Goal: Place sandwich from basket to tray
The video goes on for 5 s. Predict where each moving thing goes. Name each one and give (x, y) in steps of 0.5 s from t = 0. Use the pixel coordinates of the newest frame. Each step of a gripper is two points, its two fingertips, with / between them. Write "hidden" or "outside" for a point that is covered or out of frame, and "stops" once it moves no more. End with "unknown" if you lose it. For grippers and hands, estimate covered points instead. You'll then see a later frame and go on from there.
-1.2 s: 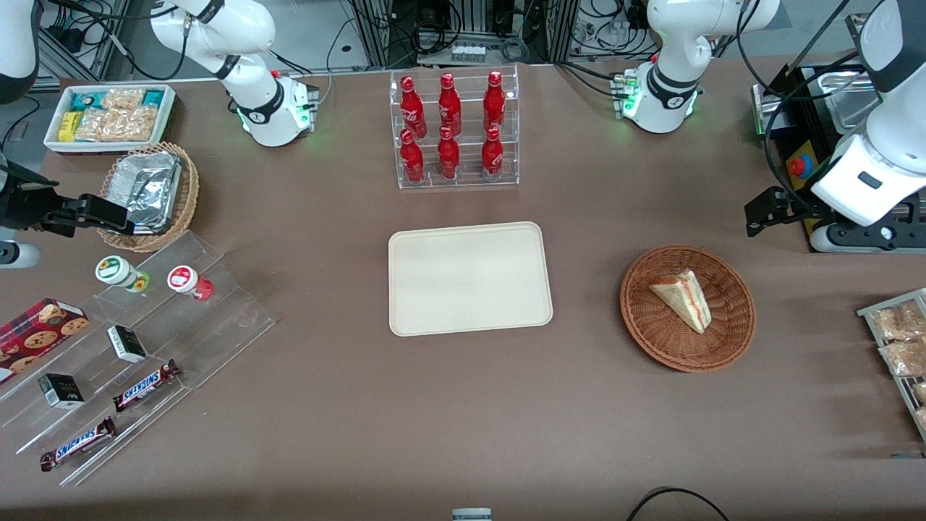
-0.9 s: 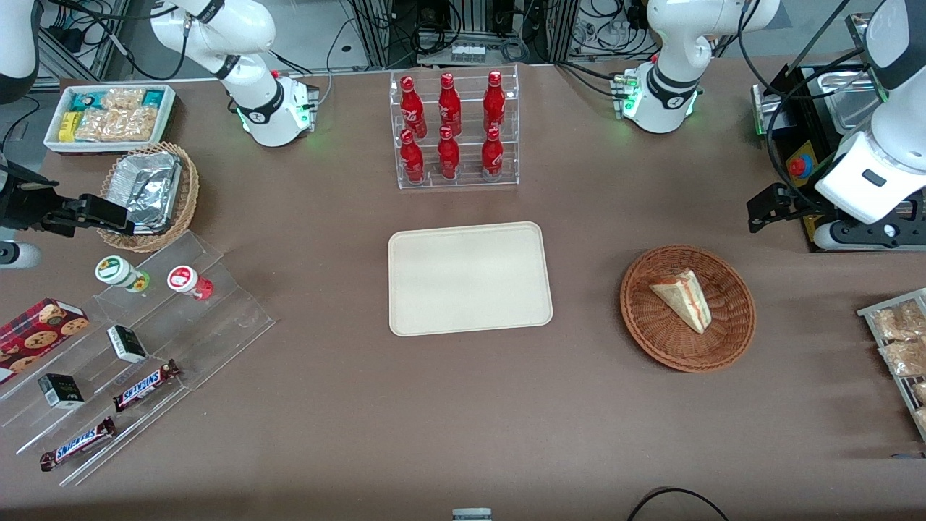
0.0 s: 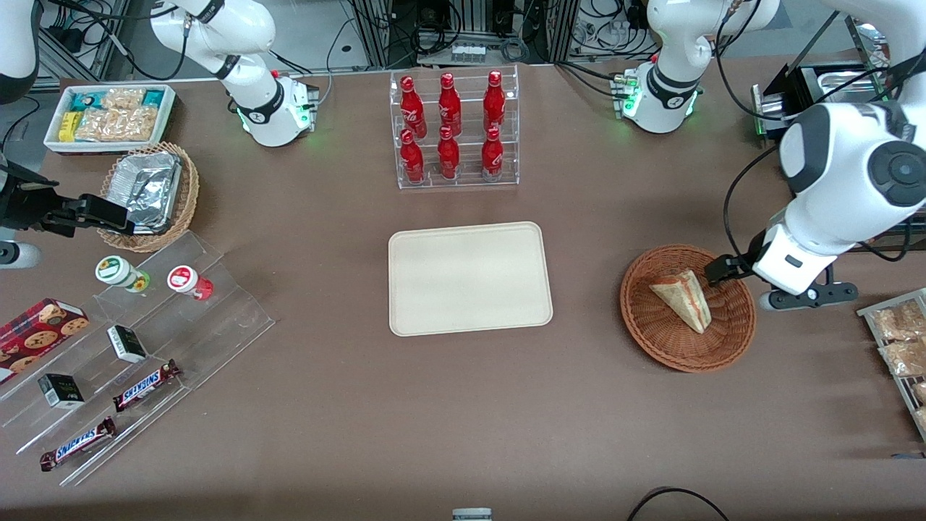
triangular sandwich: (683, 298) (683, 298) (683, 298) (683, 298) (683, 299) (666, 301) (609, 301) (552, 301) (483, 290) (458, 275) (463, 274)
gripper: (712, 283)/(759, 276) (695, 289)/(733, 273) (684, 291)/(717, 272) (677, 295)/(707, 275) (666, 297)/(693, 278) (676, 294)/(687, 287) (655, 282)/(663, 279) (545, 272)/(554, 270) (474, 264)/(482, 264) (455, 255)/(462, 255) (460, 258)/(467, 258)

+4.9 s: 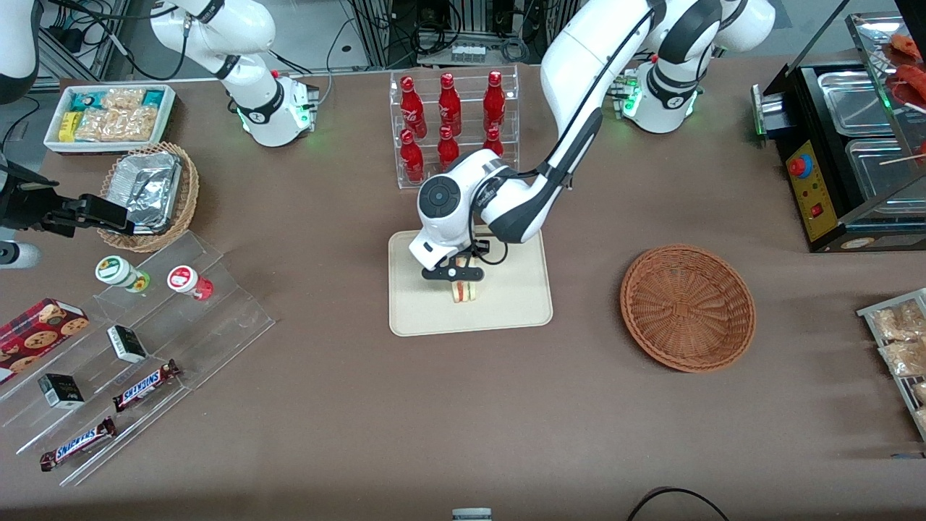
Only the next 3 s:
gripper: (460, 258)/(467, 258) (454, 259)/(475, 258) (460, 259)/(503, 256) (544, 247)/(595, 238) (652, 212)/(707, 210) (702, 216)/(758, 214) (725, 228)/(784, 226)

